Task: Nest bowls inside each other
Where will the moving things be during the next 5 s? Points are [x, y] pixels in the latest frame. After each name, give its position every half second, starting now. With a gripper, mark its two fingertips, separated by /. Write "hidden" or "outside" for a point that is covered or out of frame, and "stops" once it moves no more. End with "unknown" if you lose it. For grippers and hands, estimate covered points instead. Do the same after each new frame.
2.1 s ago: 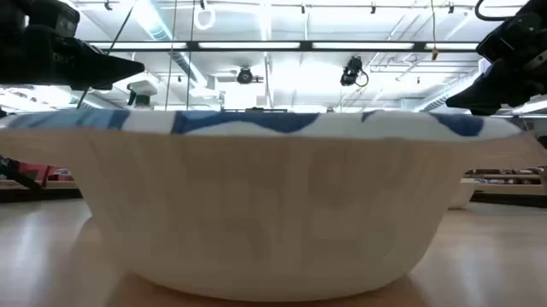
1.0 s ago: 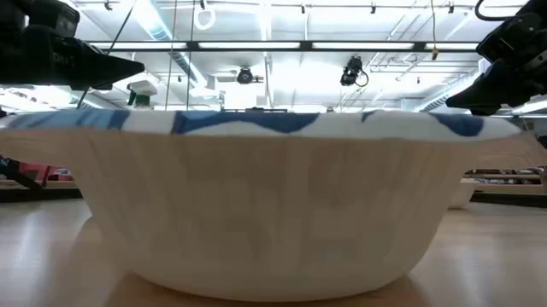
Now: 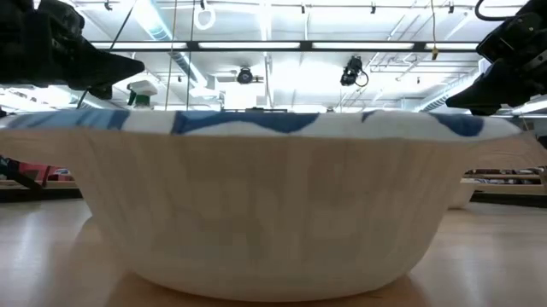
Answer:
robot's left gripper: [143, 68]/[143, 67] [141, 38]/[140, 36] [144, 52]/[143, 51] [155, 56]/[154, 56] [180, 74]/[180, 70] [172, 109]/[169, 101] [146, 160]/[147, 155] [140, 183]/[142, 178] [141, 185]/[143, 177] [141, 189]/[142, 182] [143, 186]/[143, 184]
robot's right gripper: [448, 104]/[448, 104] [428, 66]/[428, 66] outside outside [374, 42]/[374, 42] [346, 80]/[346, 82] [307, 84]/[309, 96] [285, 116]/[289, 123] [284, 122]/[287, 128] [283, 121]/[286, 127] [272, 131]/[273, 134]

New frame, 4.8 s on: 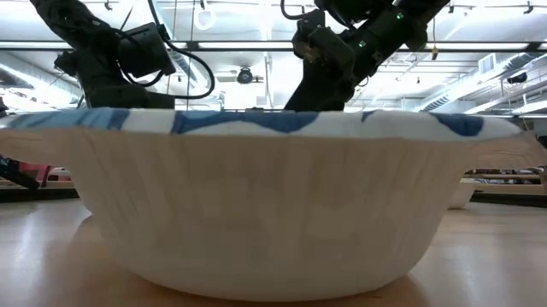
blue-patterned paper bowl: [150, 193] [145, 192] hidden hidden hidden [261, 138] hidden hidden hidden hidden hidden
robot's left gripper: [142, 187]/[142, 184] [144, 186]/[144, 183] [159, 179]/[160, 177] [164, 177]/[165, 175] [187, 164]/[188, 161] [234, 126]/[235, 123] [276, 134]/[278, 132] [292, 154]/[294, 154] [288, 160]/[292, 159] [290, 140]/[296, 139] [323, 124]/[320, 127]
robot's right gripper: [280, 119]/[284, 126] [241, 139]/[238, 130] [257, 170]/[241, 148] [246, 174]/[230, 152] [252, 166]/[242, 148] [289, 128]/[281, 116] [329, 136]/[323, 126] [342, 147]/[338, 140] [346, 168]/[343, 161] [354, 159]/[351, 153] [397, 148]/[396, 145]

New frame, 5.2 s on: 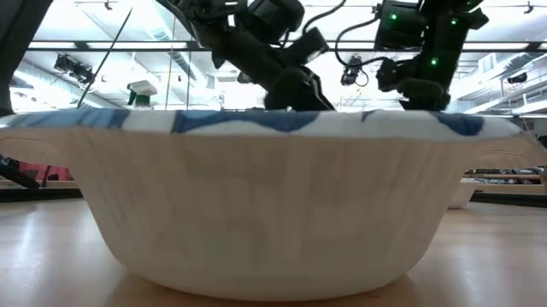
blue-patterned paper bowl: [430, 193] [430, 193] [430, 193] [430, 193] [430, 193] [430, 193] [430, 193] [419, 186] hidden hidden hidden
robot's left gripper: [343, 124]/[342, 129] [374, 150]/[377, 162] [383, 163]/[382, 180] [383, 177]/[380, 193] [385, 178]/[384, 190] [383, 177]/[381, 189] [381, 179]/[379, 191] [380, 181]/[379, 188] [378, 182]/[377, 186] [377, 174]/[376, 179] [388, 149]/[387, 153]
robot's right gripper: [409, 148]/[413, 147] [429, 163]/[436, 163] [438, 179]/[445, 176] [435, 180]/[444, 178] [430, 179]/[440, 180] [429, 178]/[438, 179] [459, 177]/[467, 173] [451, 188]/[459, 186] [447, 188]/[455, 186] [445, 169]/[453, 168] [449, 150]/[458, 148]

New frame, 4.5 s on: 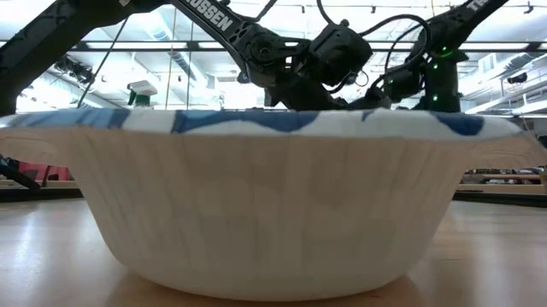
robot's left gripper: [377, 174]/[376, 179] [388, 149]/[387, 153] [387, 129]/[387, 133] [367, 112]/[367, 116] [351, 163]/[350, 166] [359, 159]/[357, 164] [361, 150]/[351, 176] [374, 140]/[363, 170] [365, 146]/[353, 172] [364, 154]/[356, 170] [364, 157]/[355, 174]
robot's right gripper: [445, 169]/[453, 168] [449, 150]/[458, 148] [445, 139]/[454, 137] [440, 133]/[449, 132] [424, 157]/[432, 160] [426, 168]/[440, 174] [430, 188]/[444, 192] [435, 189]/[448, 193] [437, 190]/[449, 193] [432, 182]/[441, 184] [433, 185]/[442, 188]

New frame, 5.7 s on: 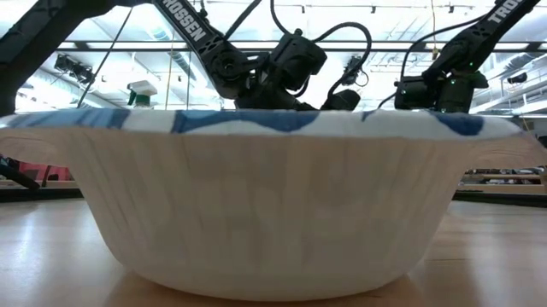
robot's left gripper: [361, 163]/[351, 179] [366, 161]/[357, 178] [364, 143]/[358, 160] [336, 125]/[329, 139] [292, 133]/[287, 143] [280, 147]/[275, 155] [273, 152]/[266, 160] [273, 151]/[262, 163] [276, 146]/[266, 155] [319, 103]/[315, 109] [294, 141]/[283, 153]
robot's right gripper: [426, 184]/[435, 190] [422, 181]/[432, 188] [417, 159]/[427, 168] [379, 123]/[388, 134] [325, 128]/[334, 137] [325, 149]/[334, 157] [330, 152]/[341, 158] [335, 151]/[344, 158] [345, 131]/[353, 136] [366, 120]/[373, 126] [387, 122]/[388, 131]

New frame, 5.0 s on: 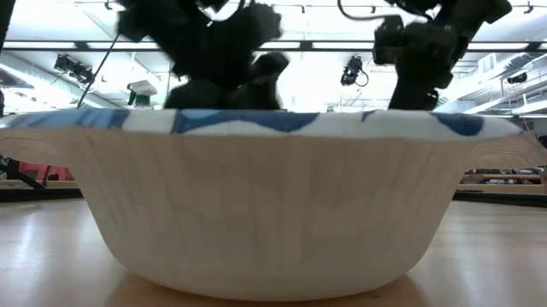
blue-patterned paper bowl: [269, 198] [269, 198] [269, 198] [269, 198] [269, 207] [290, 204] [298, 185] [302, 161] [306, 142] [312, 158] [314, 182]
robot's left gripper: [294, 141]/[283, 153] [215, 123]/[197, 125] [180, 178]/[153, 181] [176, 198]/[144, 200] [166, 198]/[128, 195] [189, 193]/[156, 190] [245, 177]/[233, 179] [266, 157]/[261, 160] [272, 133]/[271, 136] [266, 152]/[267, 155] [267, 144]/[267, 148]
robot's right gripper: [387, 122]/[388, 131] [387, 139]/[372, 150] [465, 161]/[421, 166] [477, 226]/[415, 219] [468, 208]/[404, 208] [421, 207]/[380, 206] [374, 167]/[357, 167] [338, 136]/[334, 135] [338, 128]/[339, 127] [348, 138]/[353, 138] [363, 144]/[367, 143]

